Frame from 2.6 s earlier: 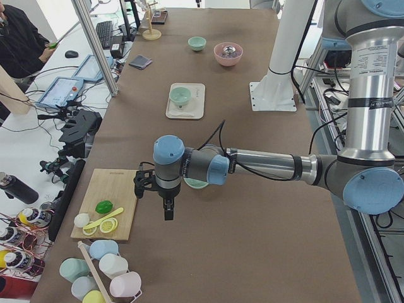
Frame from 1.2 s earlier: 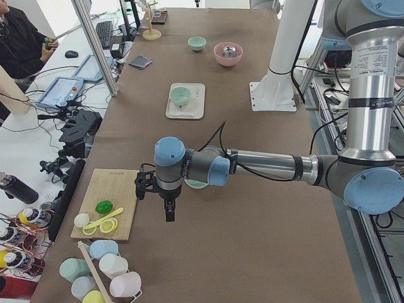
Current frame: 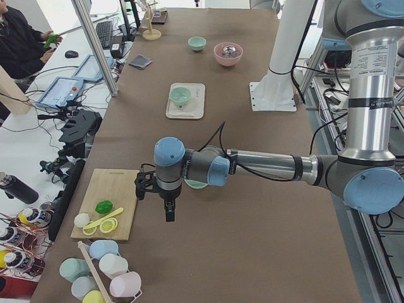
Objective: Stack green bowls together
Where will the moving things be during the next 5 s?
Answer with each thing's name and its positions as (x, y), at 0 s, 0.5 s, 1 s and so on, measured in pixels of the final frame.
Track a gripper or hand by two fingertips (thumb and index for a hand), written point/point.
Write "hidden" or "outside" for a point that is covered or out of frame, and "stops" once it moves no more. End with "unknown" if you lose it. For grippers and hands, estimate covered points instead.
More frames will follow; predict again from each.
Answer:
hand on the left: (50, 49)/(56, 49) (50, 49)/(56, 49) (50, 51)/(55, 50) (49, 53)/(54, 51) (49, 54)/(54, 52) stops
hand on the right: (52, 32)/(62, 38) (51, 33)/(58, 38) (50, 34)/(55, 38) (49, 34)/(55, 37) (49, 34)/(56, 37) (51, 32)/(58, 36) (54, 30)/(60, 35) (57, 27)/(62, 33) (66, 25)/(71, 29) (75, 23)/(81, 25) (77, 21)/(83, 24)
robot's left gripper: (170, 218)/(170, 196) (170, 218)/(170, 196) (170, 218)/(170, 196) (169, 216)/(169, 195) (167, 213)/(168, 191) (165, 198)/(167, 177) (172, 188)/(173, 168) (180, 191)/(182, 172) (192, 193)/(193, 175) (190, 198)/(191, 182) (188, 194)/(190, 180)

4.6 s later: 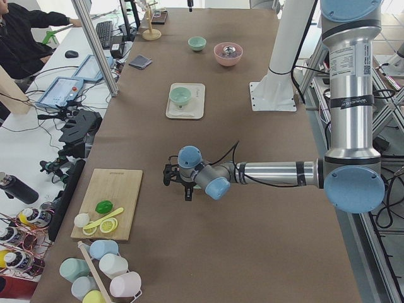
light green bowl: (197, 178) (197, 178) (197, 178) (197, 178) (197, 178) (197, 178) (197, 178) (197, 177) hidden hidden (182, 122)
reacher stick with green handle: (78, 23) (78, 23) (77, 23) (76, 22) (75, 22) (74, 21) (74, 21) (73, 21) stops
hand on the right: (77, 22)/(83, 25) (77, 20)/(82, 23) (77, 19)/(82, 22) (77, 18)/(82, 21) (76, 17)/(81, 20) (76, 17)/(81, 20) (76, 16)/(80, 19) (76, 16)/(80, 18) stops
robot's left gripper: (189, 198)/(191, 182) (189, 194)/(190, 180) (190, 189)/(191, 182) (192, 187)/(193, 180) (193, 188)/(194, 181) (198, 189)/(199, 183) (199, 188)/(200, 183) (200, 187)/(200, 185) (203, 178)/(203, 177) (194, 155)/(194, 154) (184, 130)/(184, 129)
robot's right gripper: (191, 13)/(193, 8) (191, 13)/(192, 8) (191, 13)/(193, 8) (191, 13)/(193, 8) (191, 13)/(193, 8) (191, 13)/(193, 8) (191, 13)/(193, 8) (191, 13)/(193, 8) (191, 13)/(192, 8) (189, 17)/(190, 12) (188, 28)/(189, 23)

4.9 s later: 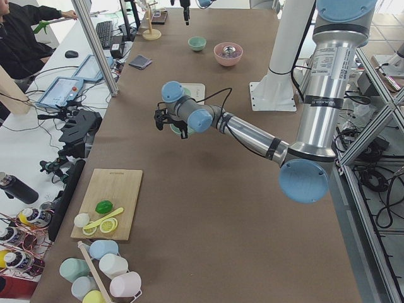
light green bowl: (182, 126) (179, 110) (176, 96) (176, 95) (176, 94) (176, 94) (176, 93) (177, 89) stops
light green bowl: (197, 44) (197, 44) (197, 44) (197, 44) (197, 44) (198, 44) (197, 43) (193, 40) (190, 39) (188, 40) (187, 41)
robot's left gripper: (186, 136)/(186, 135) (177, 113)/(177, 112) (179, 103)/(179, 102) (179, 102)/(179, 101) (179, 102)/(179, 102) (179, 103)/(179, 102) (179, 102)/(179, 102) (181, 99)/(181, 98) (179, 92)/(179, 92) stops
robot's right gripper: (188, 26)/(189, 20) (191, 34)/(191, 28) (195, 40)/(194, 34) (197, 40)/(196, 35) (198, 40)/(197, 38) (198, 40)/(198, 39) (197, 39)/(197, 39) (194, 35)/(194, 35) (189, 35)/(190, 34) (188, 36)/(188, 36) (188, 38)/(188, 37)

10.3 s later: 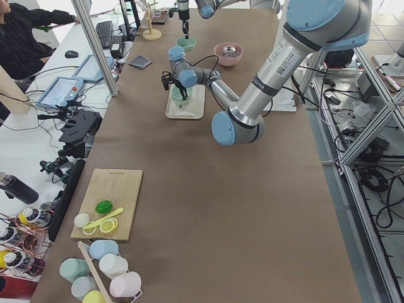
hand on the right: (80, 18)/(85, 20) (80, 19)/(86, 21) (81, 19)/(86, 21) (81, 19)/(87, 21) (82, 19)/(88, 20) (87, 18)/(93, 18) (91, 18)/(97, 17) stops

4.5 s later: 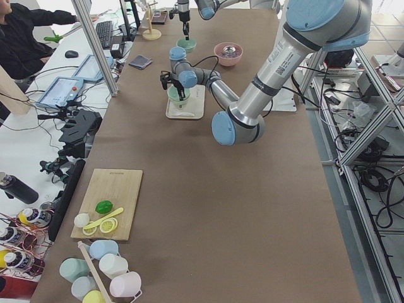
light green bowl: (186, 45) (186, 45) (186, 45) (186, 45) (186, 45) (186, 45) (182, 44) (178, 42) (174, 47) (173, 63) hidden
hand on the right: (93, 19)/(99, 16) (93, 19)/(99, 16) (92, 19)/(98, 16) (83, 20)/(90, 20) (83, 20)/(89, 21) (81, 20)/(87, 22) stops
robot's left gripper: (182, 100)/(181, 100) (182, 100)/(181, 100) (182, 100)/(182, 100) (182, 101)/(182, 100) (182, 101)/(182, 100) (182, 102)/(181, 96) (180, 100)/(177, 88) (179, 105)/(176, 92) (177, 107)/(174, 94) stops
robot's right gripper: (187, 41)/(188, 41) (187, 41)/(188, 41) (188, 41)/(188, 41) (187, 41)/(187, 41) (187, 41)/(187, 41) (187, 41)/(187, 41) (184, 39)/(184, 39) (178, 36)/(178, 36) (178, 48)/(178, 47) (175, 61)/(175, 61) (176, 72)/(176, 72)

